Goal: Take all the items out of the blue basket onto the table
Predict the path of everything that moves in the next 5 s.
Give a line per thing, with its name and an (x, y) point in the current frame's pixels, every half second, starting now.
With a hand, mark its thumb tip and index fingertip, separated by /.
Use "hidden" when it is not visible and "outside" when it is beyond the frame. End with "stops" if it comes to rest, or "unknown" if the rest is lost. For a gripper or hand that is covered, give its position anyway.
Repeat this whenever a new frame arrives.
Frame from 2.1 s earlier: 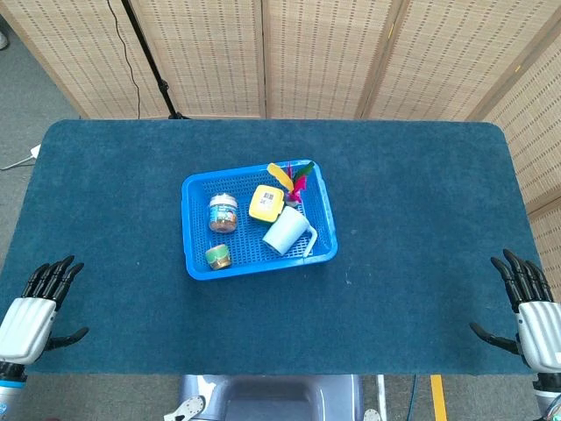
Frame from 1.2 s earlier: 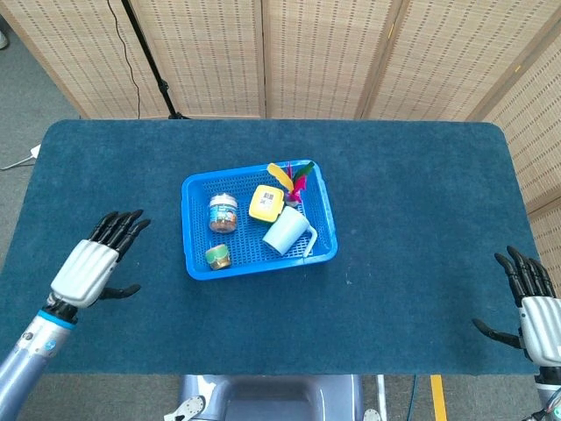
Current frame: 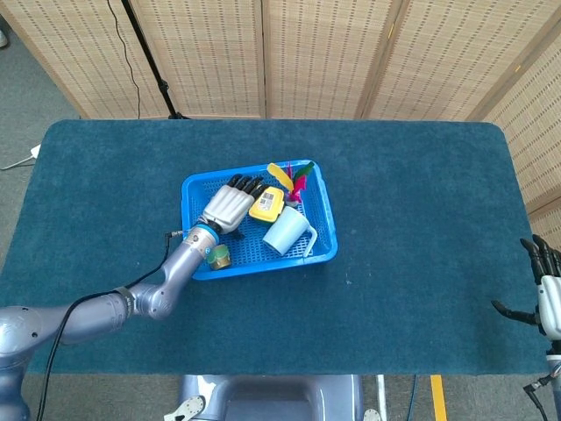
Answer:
green box with yellow lid: (266, 204) (266, 204) (266, 206) (249, 192) (185, 175) (130, 185) (132, 206) stops
left robot hand: (243, 238)/(268, 186) (262, 239)/(288, 189) (271, 231)/(288, 196) (257, 215)/(271, 184) (196, 193)/(205, 166) (141, 202)/(145, 166) (152, 224)/(157, 169) (188, 229)/(200, 170) (217, 240)/(238, 185) (226, 242)/(248, 189) (230, 245)/(252, 194)
right robot hand: (492, 302)/(521, 239) (496, 299)/(526, 238) (499, 299)/(530, 238) (494, 302)/(524, 240) (487, 305)/(515, 242) (481, 306)/(505, 243) (478, 307)/(502, 243) (482, 305)/(508, 243) (486, 304)/(514, 242) stops

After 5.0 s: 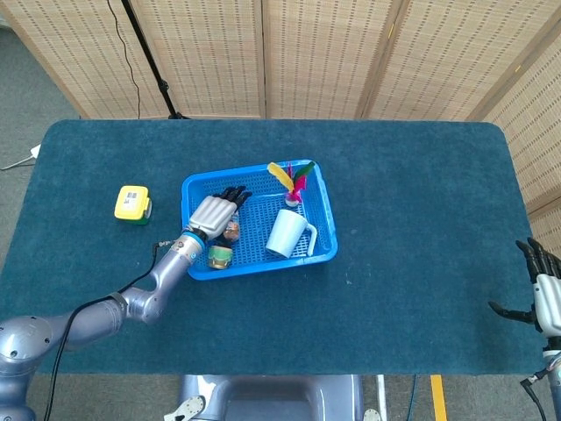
jar with white lid and blue label: (227, 222) (231, 218) (204, 193) (140, 225) (127, 254) (128, 259) stops
left robot hand: (230, 245)/(252, 194) (234, 237)/(247, 208) (213, 213)/(220, 185) (152, 242)/(156, 214) (129, 269)/(135, 216) (98, 273)/(90, 209) (83, 279)/(69, 212) (82, 278)/(69, 212) (79, 277)/(64, 211) (77, 275)/(61, 210) (80, 278)/(65, 212)
right robot hand: (489, 303)/(516, 241) (488, 303)/(516, 241) (486, 304)/(513, 242) (480, 309)/(504, 245) (472, 301)/(491, 236) (425, 265)/(430, 197) (365, 217)/(366, 151) (328, 190)/(336, 131) (294, 197)/(298, 139) (276, 197)/(281, 143) (298, 174)/(302, 150)

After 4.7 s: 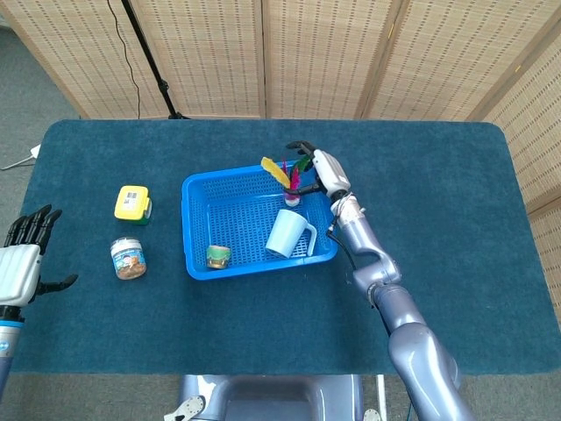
blue plastic basket: (259, 220) (259, 220) (259, 220) (259, 220) (259, 220) (259, 220) (259, 220) (259, 220) (259, 220) (265, 219) (272, 218)
colourful feather shuttlecock: (288, 180) (308, 173) (333, 151) (373, 158) (399, 190) (416, 219) stops
light blue mug: (289, 233) (289, 233) (289, 233) (289, 233) (289, 233) (289, 233) (289, 233) (289, 233) (290, 233) (291, 231) (288, 212)
small green and brown pot: (218, 257) (218, 257) (218, 257) (218, 257) (218, 257) (218, 257) (218, 257) (218, 257) (219, 257) (231, 256) (252, 253)
left robot hand: (77, 275)/(61, 210) (82, 279)/(68, 213) (85, 282)/(73, 216) (89, 286)/(79, 220) (90, 287)/(81, 221) (90, 287)/(80, 221) (88, 286)/(78, 220) (87, 287)/(78, 221) (87, 286)/(77, 220) (87, 287)/(77, 221) (90, 290)/(82, 224)
right robot hand: (284, 190)/(287, 146) (308, 163)/(311, 153) (335, 132)/(341, 131) (375, 142)/(379, 130) (351, 173)/(351, 132) (314, 207)/(304, 142) (290, 237)/(258, 186) (297, 242)/(255, 209) (301, 247)/(262, 230) (300, 248)/(264, 233) (296, 232)/(259, 215)

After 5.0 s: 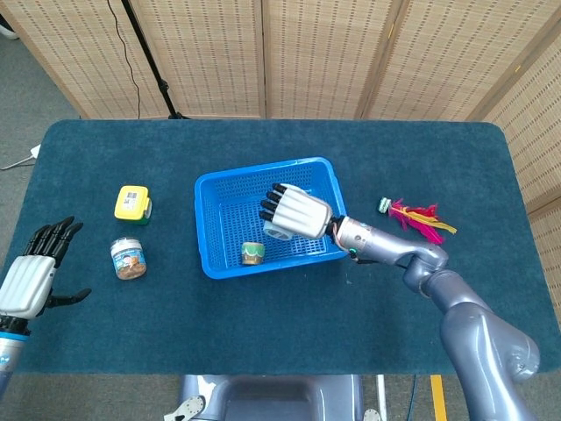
light blue mug: (288, 212) (373, 165) (401, 189) (402, 190) (405, 197) stops
small green and brown pot: (252, 253) (242, 253) (230, 256) (230, 256) (230, 256) (230, 256) (230, 256) (230, 256) (231, 257) (233, 257) (237, 252)
left robot hand: (90, 290)/(82, 224) (96, 295)/(90, 229) (97, 296)/(93, 231) (99, 296)/(96, 231) (150, 284)/(167, 216) (198, 262)/(224, 200) (229, 260)/(255, 211) (229, 261)/(251, 222) (231, 265)/(246, 235) (228, 268)/(243, 248) (232, 263)/(246, 242)
right robot hand: (296, 232)/(259, 215) (382, 185)/(353, 148) (405, 207)/(384, 174) (386, 205)/(359, 154) (432, 246)/(421, 183) (471, 285)/(476, 222) (494, 281)/(518, 219) (487, 281)/(511, 218) (486, 277)/(509, 215) (486, 275)/(511, 214) (488, 275)/(514, 213)

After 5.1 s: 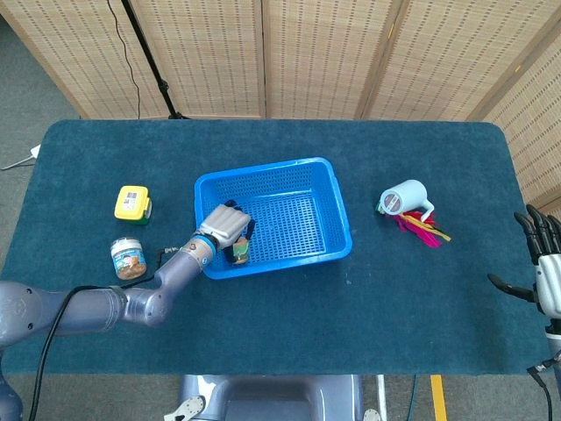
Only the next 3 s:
small green and brown pot: (238, 251) (233, 237) (175, 215) (153, 238) (155, 254) (162, 259) (162, 259)
left robot hand: (232, 261)/(247, 240) (228, 248)/(243, 225) (173, 227)/(182, 201) (151, 248)/(159, 223) (136, 255)/(143, 209) (98, 273)/(92, 212) (64, 291)/(46, 231)
right robot hand: (488, 275)/(515, 213) (486, 276)/(512, 214) (479, 281)/(504, 218) (473, 285)/(495, 223) (471, 288)/(493, 225) (473, 289)/(496, 226) (476, 290)/(497, 227)

